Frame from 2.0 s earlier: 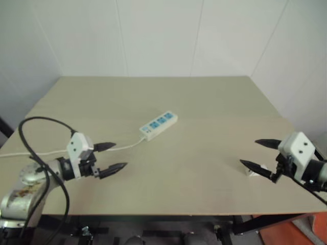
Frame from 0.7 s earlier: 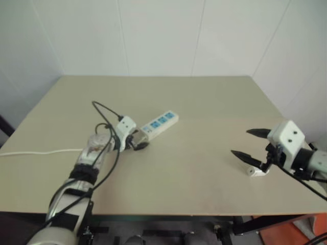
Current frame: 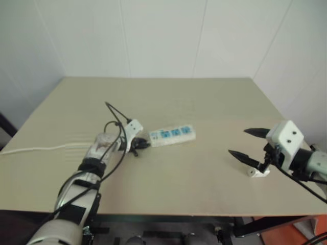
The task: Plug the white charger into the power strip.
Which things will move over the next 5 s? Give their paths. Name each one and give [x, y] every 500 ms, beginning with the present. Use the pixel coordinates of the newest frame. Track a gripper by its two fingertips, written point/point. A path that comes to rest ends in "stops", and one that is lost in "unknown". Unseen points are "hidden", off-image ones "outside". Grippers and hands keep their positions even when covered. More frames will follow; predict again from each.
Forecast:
white power strip with blue sockets: [173, 136] [173, 146] [174, 155] [175, 159] [176, 160] [177, 160] [179, 160] [184, 171] [185, 178] stops
left gripper: [148, 141]/[151, 144] [148, 153]/[151, 156] [150, 152]/[154, 162] [155, 146]/[159, 163] [160, 147]/[164, 166] [162, 149]/[167, 167] [165, 150]/[169, 168] [170, 160]/[173, 179] [171, 166]/[173, 186] stops
right gripper: [243, 131]/[228, 150] [244, 128]/[228, 148] [243, 129]/[228, 149] [242, 130]/[228, 150] [240, 131]/[227, 152] [240, 131]/[227, 153] [240, 132]/[228, 154] [245, 130]/[232, 151] [260, 146]/[255, 168] [262, 157]/[260, 179] [256, 164]/[256, 183]

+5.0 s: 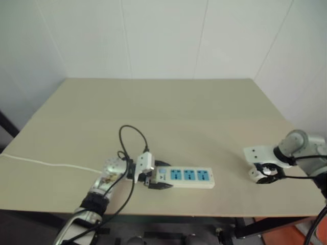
white charger: [259, 171] [259, 171] [221, 145] [189, 149] [176, 161] [172, 162] [173, 163] [173, 163] [175, 165] [178, 167] [176, 168]
right gripper: [256, 164]/[256, 183] [254, 166]/[253, 180] [217, 139]/[214, 151] [186, 143]/[181, 152] [174, 155]/[169, 164] [170, 156]/[165, 165] [171, 156]/[165, 165] [172, 156]/[166, 165] [174, 158]/[168, 167] [176, 160]/[171, 170] [174, 161]/[169, 171]

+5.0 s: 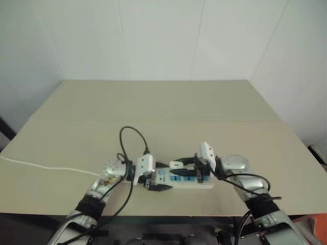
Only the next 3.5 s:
left gripper: [170, 166]/[173, 187] [169, 166]/[172, 187] [169, 166]/[172, 187] [168, 167]/[171, 187] [156, 159]/[158, 181] [128, 158]/[129, 182] [117, 157]/[122, 181] [119, 156]/[123, 179]
right gripper: [174, 161]/[169, 171] [173, 161]/[168, 171] [173, 161]/[168, 171] [174, 160]/[173, 179] [186, 152]/[184, 171] [232, 152]/[228, 173] [244, 155]/[237, 174] [245, 155]/[238, 175]

